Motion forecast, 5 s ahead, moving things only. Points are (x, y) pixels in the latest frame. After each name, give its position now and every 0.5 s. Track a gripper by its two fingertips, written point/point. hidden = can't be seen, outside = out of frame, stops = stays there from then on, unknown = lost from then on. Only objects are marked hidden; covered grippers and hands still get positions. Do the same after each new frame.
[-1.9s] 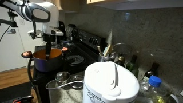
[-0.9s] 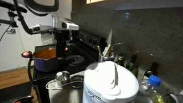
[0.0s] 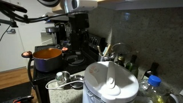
gripper: (82, 59)/(87, 52) (82, 59)/(88, 52) (86, 66)/(93, 56) (98, 71)/(104, 59) (102, 74)/(108, 63) (105, 74)/(108, 69) (106, 70)/(106, 70) (103, 74)/(103, 74) (105, 75)/(105, 75) (113, 82)/(113, 82) (126, 86)/(126, 86)

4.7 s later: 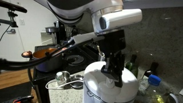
gripper: (119, 86)/(119, 86) (127, 83)/(127, 83) (125, 78)/(125, 78) (120, 77)/(120, 77) (116, 79)/(116, 79) (113, 80)/(113, 80) (112, 80)/(112, 80) (111, 80)/(111, 80) (111, 81)/(111, 80) (111, 81)/(111, 80) (109, 81)/(109, 81)

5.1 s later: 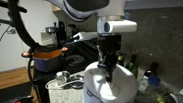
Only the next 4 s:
gripper: (109, 81)/(109, 81) (104, 80)/(105, 80) (100, 80)/(100, 80) (103, 75)/(103, 75) (102, 69)/(102, 69) (101, 69)/(101, 69) (101, 72)/(102, 72) (99, 74)/(102, 71) (99, 74)/(102, 71)

